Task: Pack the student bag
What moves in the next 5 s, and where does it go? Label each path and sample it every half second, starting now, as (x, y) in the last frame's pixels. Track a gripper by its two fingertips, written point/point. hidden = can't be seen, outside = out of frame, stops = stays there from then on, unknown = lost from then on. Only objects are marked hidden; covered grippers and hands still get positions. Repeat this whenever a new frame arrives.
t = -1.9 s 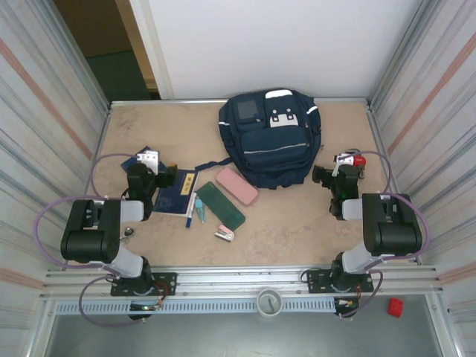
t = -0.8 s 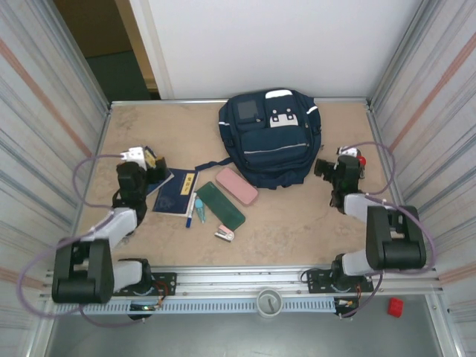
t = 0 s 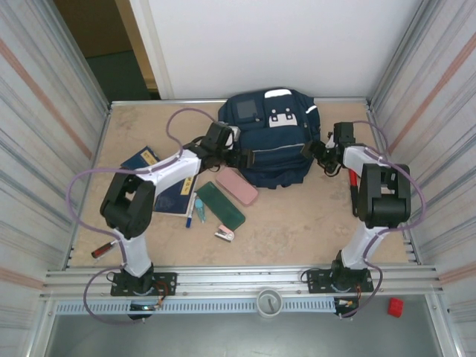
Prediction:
navy backpack: (270, 138) (276, 142) (285, 143) (290, 140) (277, 142) (273, 143) (268, 138) (261, 139) (260, 141) (260, 140) (264, 140)
left gripper: (253, 154)/(253, 158) (271, 174)/(267, 181) (286, 174)/(281, 181) (257, 153)/(253, 157) (233, 147)/(230, 151) (229, 148)/(226, 152) (220, 135)/(218, 140) (256, 182)/(250, 181) (244, 173)/(239, 175) (251, 176)/(246, 177) (244, 174)/(241, 176)
right gripper: (302, 151)/(310, 159) (316, 153)/(319, 157) (318, 143)/(320, 148) (295, 143)/(301, 154) (312, 154)/(322, 166) (313, 147)/(323, 170) (302, 150)/(304, 154) (290, 151)/(292, 155) (290, 151)/(292, 155) (291, 152)/(294, 155) (299, 152)/(301, 155)

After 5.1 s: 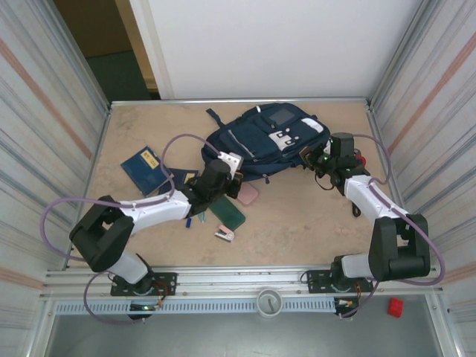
left gripper: (242, 174)/(239, 176) (262, 188)/(253, 185) (247, 176)/(242, 178) (249, 177)/(245, 178) (242, 176)/(240, 178) (247, 176)/(245, 179) (257, 177)/(254, 179) (256, 179)/(254, 182) (255, 182)/(253, 184) (254, 184)/(252, 187) (241, 180)/(240, 183)
right gripper: (300, 152)/(303, 155) (297, 150)/(299, 154) (294, 149)/(296, 153) (292, 155)/(294, 158) (295, 154)/(297, 157) (286, 156)/(294, 165) (274, 165)/(289, 186) (273, 167)/(284, 182) (273, 169)/(279, 178) (272, 171)/(274, 173) (277, 167)/(279, 169)

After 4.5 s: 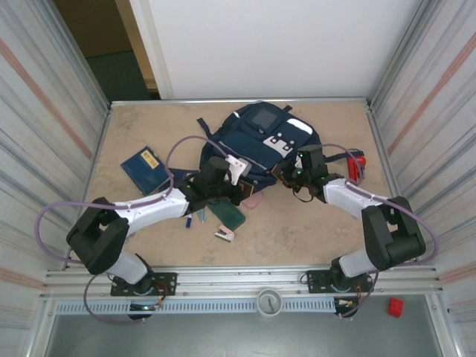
pink pencil case: (240, 189) (243, 190) (246, 192) (247, 192) (247, 192) (257, 196) (260, 197) (266, 199) stops
left gripper: (254, 184)/(252, 187) (241, 180)/(240, 183) (229, 176)/(228, 179) (236, 179)/(235, 181) (240, 182)/(239, 184) (224, 175)/(223, 177) (236, 176)/(235, 178) (239, 178)/(239, 181) (232, 172)/(231, 174) (256, 176)/(255, 178) (257, 181)/(257, 184)
right gripper: (272, 171)/(274, 173) (277, 167)/(279, 169) (281, 163)/(283, 165) (284, 164)/(304, 178) (274, 171)/(277, 173) (281, 164)/(283, 167) (285, 162)/(306, 178) (280, 172)/(282, 174) (283, 158)/(285, 160) (283, 161)/(303, 177) (285, 173)/(288, 176)

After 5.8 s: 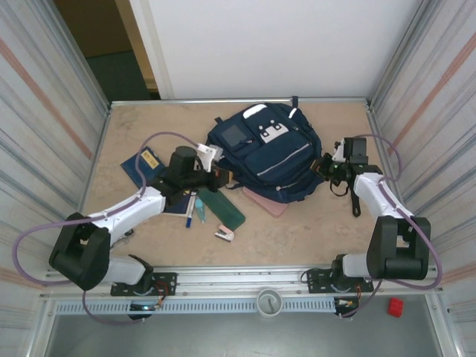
left gripper: (232, 173)/(231, 176) (268, 198)/(255, 190) (269, 199)/(260, 190) (265, 197)/(258, 190) (260, 194)/(257, 191) (254, 194)/(252, 192) (237, 185)/(235, 184) (234, 180)/(231, 181) (234, 178)/(231, 181) (254, 183)/(250, 186) (268, 184)/(264, 188)
right gripper: (312, 166)/(315, 168) (303, 169)/(305, 171) (303, 169)/(305, 171) (302, 169)/(304, 171) (301, 170)/(304, 172) (307, 169)/(309, 171) (310, 165)/(313, 168) (303, 167)/(305, 169) (292, 170)/(295, 173) (287, 181)/(290, 184) (283, 188)/(286, 191)

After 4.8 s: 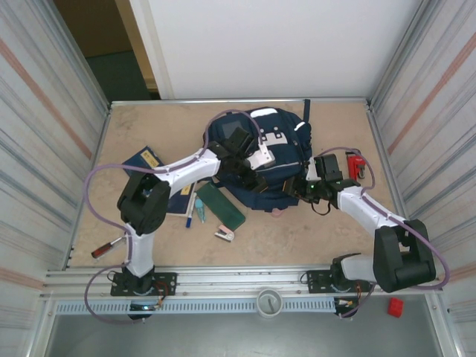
navy backpack: (260, 157) (260, 157) (259, 158) (263, 158) (268, 158) (272, 158) stops
blue book with yellow label: (147, 171) (147, 171) (147, 171) (147, 171) (147, 171) (147, 171) (152, 169) (157, 168) (161, 166) (164, 165) (167, 164)
left gripper: (266, 186)/(262, 190) (271, 182)/(267, 185) (254, 143)/(251, 146) (256, 144)/(250, 141) (258, 145)/(248, 137) (254, 147)/(241, 135) (224, 151)/(214, 146) (194, 155)/(187, 156) (168, 158)/(162, 165) (157, 158)/(149, 166) (164, 161)/(154, 170)
right gripper: (283, 188)/(286, 191) (283, 188)/(286, 191) (284, 171)/(289, 178) (284, 167)/(288, 174) (283, 163)/(287, 170) (280, 161)/(284, 168) (264, 167)/(271, 175) (249, 173)/(257, 181) (232, 176)/(240, 184) (203, 166)/(208, 173) (185, 153)/(190, 159)

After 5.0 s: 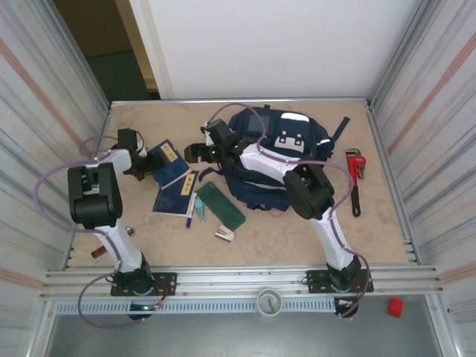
blue book with yellow label: (167, 164) (168, 164) (169, 164) (176, 158) (185, 150) (194, 146) (202, 149) (204, 155) (204, 156) (207, 158) (208, 158)
left gripper: (164, 161)/(154, 170) (167, 161)/(157, 170) (170, 160)/(159, 170) (177, 157)/(169, 164) (185, 153)/(181, 157) (193, 152)/(191, 155) (201, 156)/(199, 159) (202, 160)/(200, 163) (203, 162)/(201, 165) stops
right gripper: (185, 153)/(190, 159) (185, 154)/(188, 159) (184, 154)/(187, 159) (192, 150)/(198, 156) (203, 144)/(211, 153) (226, 148)/(235, 157) (260, 165)/(268, 173) (265, 174)/(274, 181) (255, 171)/(264, 180) (253, 172)/(261, 179) (260, 167)/(265, 171)

